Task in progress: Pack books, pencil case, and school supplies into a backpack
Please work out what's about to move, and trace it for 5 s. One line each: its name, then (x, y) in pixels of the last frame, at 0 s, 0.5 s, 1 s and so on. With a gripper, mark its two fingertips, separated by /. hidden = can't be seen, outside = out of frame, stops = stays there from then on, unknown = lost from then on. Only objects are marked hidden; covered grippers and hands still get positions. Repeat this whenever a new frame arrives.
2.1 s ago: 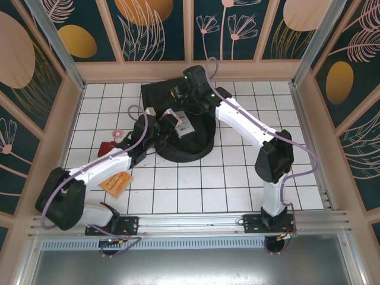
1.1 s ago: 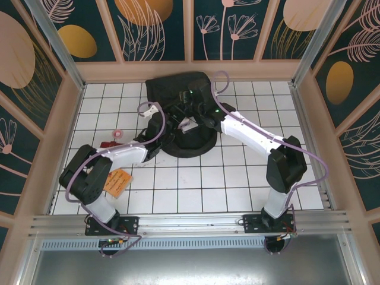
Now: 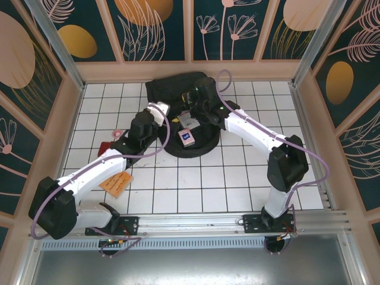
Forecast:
black backpack: (183, 114) (183, 114) (185, 115) (185, 115) (185, 115) (185, 116) (188, 120) (196, 127) (194, 132) stops
pink and blue tissue pack: (186, 137) (186, 137) (188, 138) (188, 139) (188, 139) (189, 141) (192, 144) (203, 152) (194, 158) (179, 154) (174, 149)
robot's left gripper: (156, 111)/(175, 119) (167, 106)/(172, 109) (170, 107)/(171, 107) (172, 111)/(173, 111) (172, 112)/(173, 112) (172, 112)/(172, 113) (156, 98)/(176, 106) (131, 109)/(151, 101) (139, 128)/(154, 118) (157, 107)/(171, 98) (130, 102)/(148, 92)
robot's right gripper: (185, 97)/(185, 98) (185, 98)/(185, 99) (184, 87)/(191, 96) (194, 110)/(204, 97) (192, 140)/(201, 124) (200, 113)/(200, 112) (200, 99)/(200, 98) (206, 97)/(206, 96) (202, 111)/(202, 111) (190, 120)/(190, 119) (189, 111)/(189, 111)

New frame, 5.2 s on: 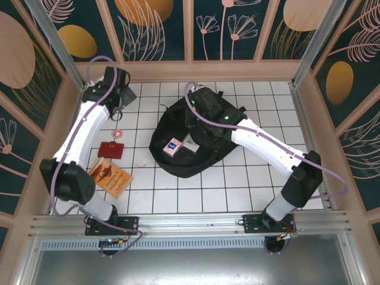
black backpack: (193, 135) (193, 134) (193, 134) (193, 134) (194, 133) (197, 131) (199, 129) (199, 127) (199, 121) (200, 120) (202, 124)
pink and blue tissue pack: (172, 147) (172, 147) (172, 147) (173, 148) (173, 148) (174, 146) (174, 144) (171, 140) (170, 135) hidden (173, 133)
robot's left gripper: (107, 111)/(126, 97) (103, 140)/(121, 131) (107, 133)/(126, 126) (108, 140)/(125, 132) (115, 137)/(124, 132) (115, 133)/(124, 129) (135, 119)/(144, 114) (175, 127)/(182, 122) (197, 120)/(204, 111) (187, 119)/(201, 107) (147, 110)/(165, 98)
robot's right gripper: (191, 112)/(191, 112) (195, 117)/(195, 117) (196, 118)/(196, 118) (196, 119)/(197, 119) (196, 119)/(196, 119) (196, 114)/(196, 114) (196, 100)/(196, 100) (194, 98)/(194, 98) (191, 84)/(192, 84) (193, 82)/(193, 82) (202, 95)/(202, 95)

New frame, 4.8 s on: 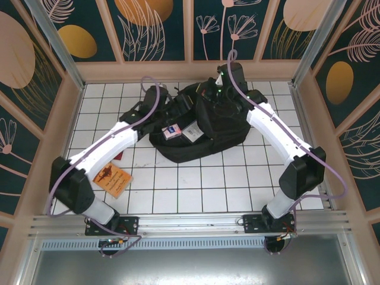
pink and blue tissue pack: (172, 132) (175, 135) (176, 138) (176, 139) (176, 139) (177, 139) (179, 139) (180, 138) stops
red wallet: (111, 151) (111, 151) (111, 151) (117, 151) (128, 150) (142, 150) (150, 153) (153, 156) (153, 156) (153, 156) (156, 153)
robot's left gripper: (171, 112)/(187, 102) (107, 134)/(123, 119) (91, 148)/(105, 133) (104, 150)/(117, 135) (114, 148)/(124, 133) (134, 147)/(145, 134) (141, 157)/(148, 147) (142, 151)/(146, 142) (134, 155)/(142, 143) (141, 160)/(149, 150) (144, 159)/(150, 151)
robot's right gripper: (200, 89)/(200, 89) (204, 100)/(204, 100) (203, 108)/(204, 108) (203, 108)/(204, 109) (203, 108)/(204, 108) (203, 108)/(203, 108) (201, 107)/(202, 107) (197, 110)/(197, 110) stops

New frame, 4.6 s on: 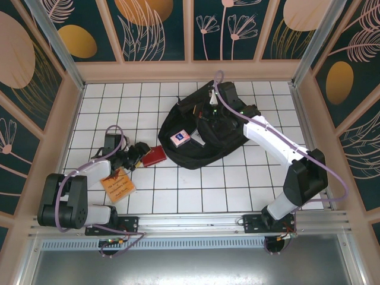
pink and blue tissue pack: (180, 138) (182, 137) (182, 135) (181, 134) (179, 134) hidden hidden hidden (168, 128) stops
red wallet: (153, 156) (156, 153) (155, 145) (148, 130) (163, 123) hidden hidden hidden hidden hidden hidden
robot's left gripper: (142, 160)/(149, 150) (145, 158)/(150, 151) (148, 153)/(148, 153) (134, 133)/(134, 133) (151, 121)/(151, 121) (176, 125)/(177, 125) (201, 119)/(202, 117) (187, 120)/(193, 115) (173, 114)/(181, 109) (112, 146)/(125, 133) (95, 189)/(109, 173)
robot's right gripper: (196, 111)/(196, 111) (195, 112)/(196, 112) (195, 112)/(196, 112) (198, 104)/(198, 104) (195, 102)/(196, 102) (190, 97)/(190, 97) (180, 96)/(180, 97) (182, 95)/(182, 95) (189, 98)/(190, 99) (193, 100)/(194, 100) (193, 102)/(194, 102)

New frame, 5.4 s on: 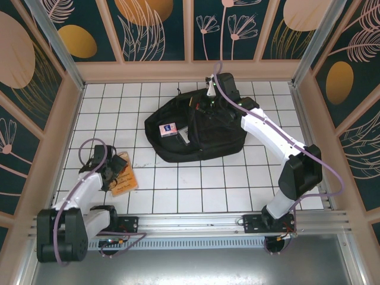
black backpack: (197, 126) (200, 125) (202, 126) (203, 125) (206, 125) (210, 124) (210, 123) (206, 124) stops
pink and blue tissue pack: (168, 129) (170, 128) (173, 128) (174, 128) (176, 132) hidden hidden (175, 131) (175, 131) hidden hidden
orange paperback book: (121, 175) (146, 160) (153, 157) (153, 157) (154, 156) (158, 152) (157, 152) (153, 154) stops
robot's left gripper: (109, 182)/(121, 164) (135, 164)/(145, 149) (138, 160)/(149, 146) (137, 167)/(149, 153) (138, 167)/(150, 153) (145, 157)/(153, 143) (150, 151)/(157, 139) (154, 141)/(160, 130) (136, 159)/(149, 146) (134, 165)/(146, 154) (134, 165)/(146, 153)
robot's right gripper: (192, 103)/(192, 103) (191, 103)/(191, 103) (190, 106)/(190, 106) (184, 113)/(184, 113) (175, 128)/(175, 128) (172, 133)/(173, 133) (171, 127)/(171, 127) (169, 124)/(169, 124) (171, 128)/(171, 128) (168, 140)/(169, 140) (170, 145)/(170, 145)

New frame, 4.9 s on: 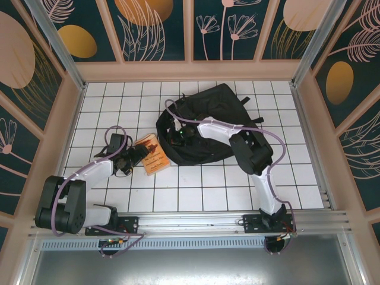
black backpack: (207, 126) (201, 127) stops
orange paperback book: (153, 154) (145, 157) (147, 151) (150, 138) (147, 141) (145, 147) (143, 154) (145, 156) (147, 156) (149, 154) (151, 139)
robot's left gripper: (134, 165)/(146, 153) (135, 165)/(146, 152) (141, 157)/(149, 145) (150, 139)/(156, 129) (147, 142)/(152, 134) (139, 142)/(146, 134) (140, 154)/(148, 146) (143, 151)/(154, 140) (143, 161)/(151, 154) (141, 157)/(143, 155) (133, 133)/(135, 132)
robot's right gripper: (170, 145)/(170, 145) (162, 146)/(163, 146) (160, 147)/(160, 147) (158, 148)/(159, 148) (160, 149)/(160, 149) (162, 148)/(163, 149) (164, 149)/(164, 149) (164, 151)/(164, 151) (164, 151)/(164, 151) (164, 151)/(165, 151) (170, 125)/(171, 125)

